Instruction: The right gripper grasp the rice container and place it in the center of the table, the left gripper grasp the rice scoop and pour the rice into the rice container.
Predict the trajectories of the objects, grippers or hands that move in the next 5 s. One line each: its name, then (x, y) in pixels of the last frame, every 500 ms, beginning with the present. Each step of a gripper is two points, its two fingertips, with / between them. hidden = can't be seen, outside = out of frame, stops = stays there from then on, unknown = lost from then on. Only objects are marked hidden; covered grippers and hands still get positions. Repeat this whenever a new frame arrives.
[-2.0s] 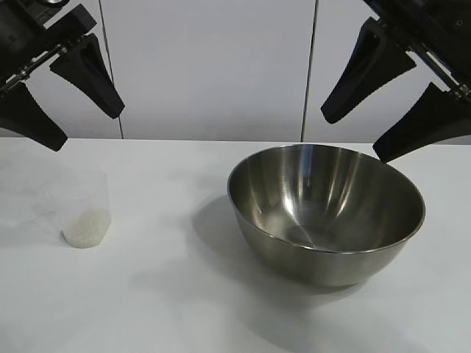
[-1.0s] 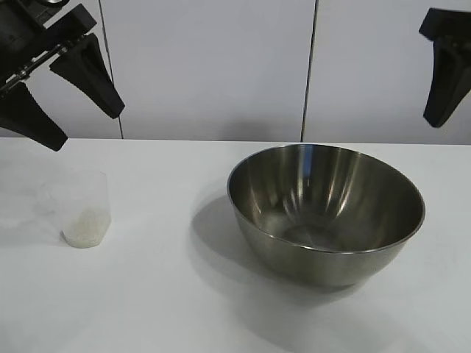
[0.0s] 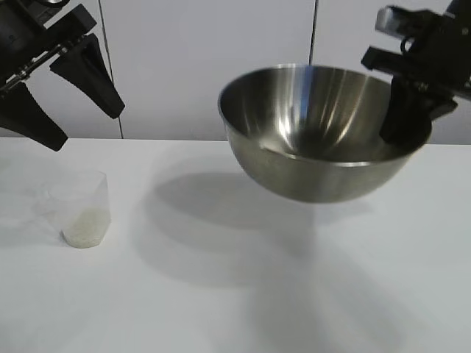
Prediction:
stainless steel bowl: (323, 132) (217, 179) (204, 205) stops
left gripper: (119, 113)/(62, 146) (119, 113)/(62, 146) (119, 113)/(62, 146) (119, 113)/(62, 146) (119, 113)/(62, 146) (119, 113)/(62, 146) (119, 113)/(62, 146) (119, 113)/(62, 146) (119, 113)/(62, 145) (119, 102)/(63, 130) (118, 88)/(64, 109)
right gripper: (388, 138)/(405, 140) (293, 181)/(307, 175) (271, 201)/(286, 204) (315, 90)/(359, 96) outside outside outside outside outside outside outside

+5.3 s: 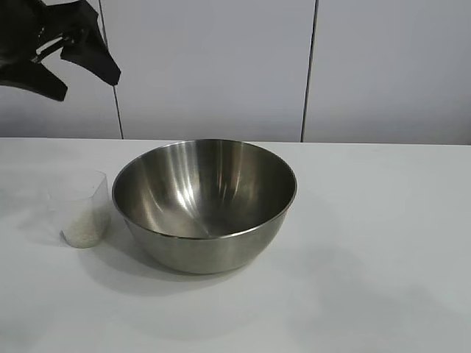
clear plastic rice scoop: (79, 208) (79, 208) (79, 208) (79, 208) (79, 208) (79, 208) (79, 208) (78, 208) (77, 207) (66, 206) (53, 187)
left gripper: (117, 79)/(64, 96) outside outside outside (27, 192)/(25, 199) (35, 208)/(33, 215) (45, 210)/(43, 217) (50, 199)/(48, 206) (55, 196)/(53, 202) (47, 190)/(45, 196) (35, 165)/(33, 172)

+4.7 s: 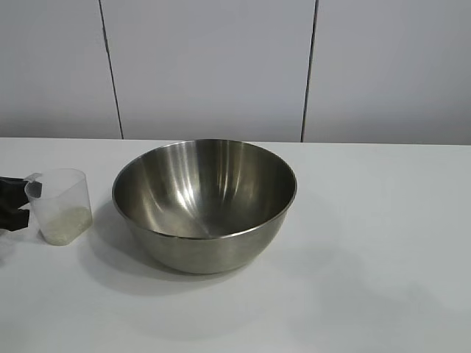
clear plastic rice scoop: (60, 205) (54, 177) (148, 146) (179, 141) (171, 119) (166, 96) (164, 86) (172, 75) (89, 90) (44, 159) (45, 203)
left gripper: (41, 186)/(39, 193) (37, 153)/(34, 160) (141, 107)/(137, 115) (197, 95)/(193, 104) (203, 74)/(197, 81) (206, 47)/(200, 55) (198, 40)/(192, 48) (155, 38)/(151, 46) (65, 63)/(62, 70) (16, 145)/(14, 151) (20, 184)/(19, 190)

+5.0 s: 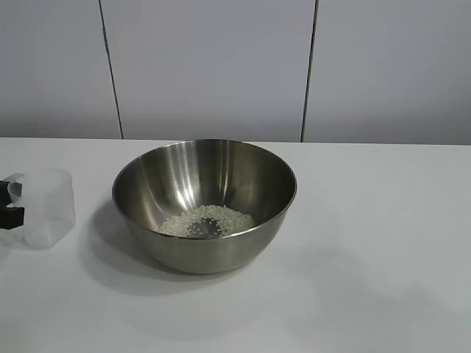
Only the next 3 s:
clear plastic rice scoop: (45, 207) (56, 211) stops
left gripper: (21, 187)/(19, 193) (28, 198)/(27, 204) outside outside outside outside outside

